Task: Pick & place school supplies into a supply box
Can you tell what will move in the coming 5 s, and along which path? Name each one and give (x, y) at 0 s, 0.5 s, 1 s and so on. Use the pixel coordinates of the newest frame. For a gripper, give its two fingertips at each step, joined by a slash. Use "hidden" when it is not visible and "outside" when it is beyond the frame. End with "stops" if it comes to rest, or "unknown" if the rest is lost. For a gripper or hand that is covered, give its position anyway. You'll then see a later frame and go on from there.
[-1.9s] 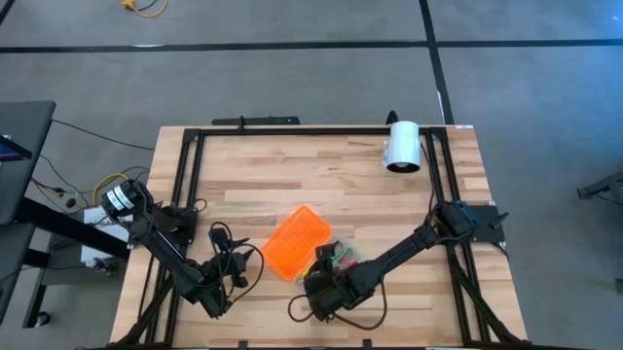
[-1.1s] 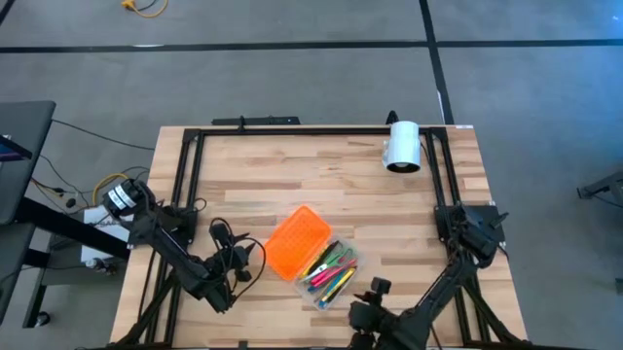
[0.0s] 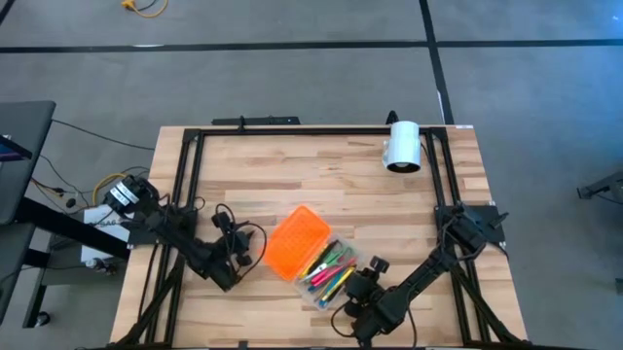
supply box with orange lid: (312, 257) (305, 252) (298, 242) (295, 243) (295, 243) (296, 242) (295, 241) (295, 241) (294, 240) (305, 237) (304, 237)
robot's left gripper: (249, 222)/(253, 230) (256, 230)/(259, 238) (254, 236)/(257, 244) (254, 240)/(256, 248) (254, 241)/(256, 250) (256, 241)/(258, 250) (261, 243)/(263, 251) (269, 247)/(271, 256) (284, 250)/(285, 260) (289, 240)/(290, 250) (295, 243)/(295, 253)
robot's right gripper: (352, 275)/(356, 269) (348, 259)/(351, 253) (345, 238)/(348, 232) (347, 237)/(350, 231) (346, 236)/(349, 230) (345, 235)/(347, 229) (344, 233)/(346, 227) (342, 230)/(345, 224) (336, 222)/(338, 218) stops

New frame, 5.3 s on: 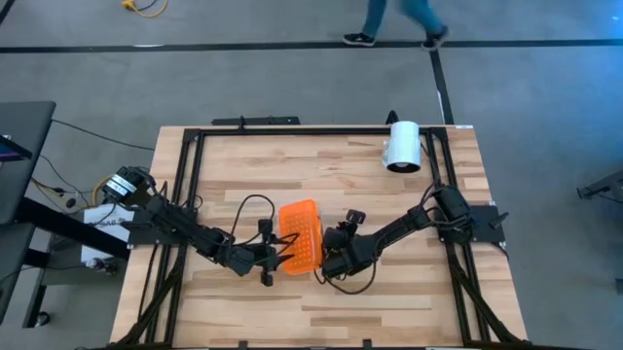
robot's left gripper: (295, 245)/(295, 255) (295, 245)/(295, 255) (295, 244)/(295, 254) (294, 239)/(295, 249) (294, 239)/(295, 249) (294, 239)/(295, 249) (294, 240)/(295, 249) (295, 240)/(296, 250) (294, 234)/(297, 244) (306, 233)/(308, 245) (328, 254)/(328, 267)
robot's right gripper: (337, 223)/(338, 219) (344, 225)/(346, 221) (347, 232)/(349, 228) (348, 238)/(350, 234) (350, 240)/(351, 239) (360, 240)/(361, 240) (377, 236)/(377, 235) (379, 235)/(379, 234) (358, 237)/(359, 237) (356, 226)/(357, 225) (364, 211)/(365, 210)

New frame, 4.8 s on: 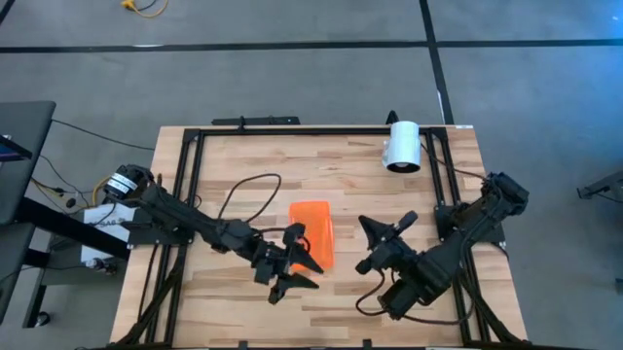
robot's left gripper: (322, 272)/(319, 284) (335, 226)/(337, 240) (343, 199)/(343, 215) (314, 164)/(312, 179) (290, 147)/(289, 160) (238, 146)/(240, 158) (231, 164)/(232, 175) (221, 172)/(222, 183) (231, 179)/(231, 190) (236, 189)/(236, 199) (240, 191)/(240, 202)
robot's right gripper: (359, 216)/(360, 216) (362, 212)/(363, 211) (353, 223)/(353, 222) (349, 176)/(349, 175) (350, 149)/(350, 148) (357, 153)/(357, 152) (359, 169)/(359, 168) (366, 186)/(366, 185) (384, 193)/(384, 192) (382, 196)/(382, 195) (382, 202)/(382, 201)

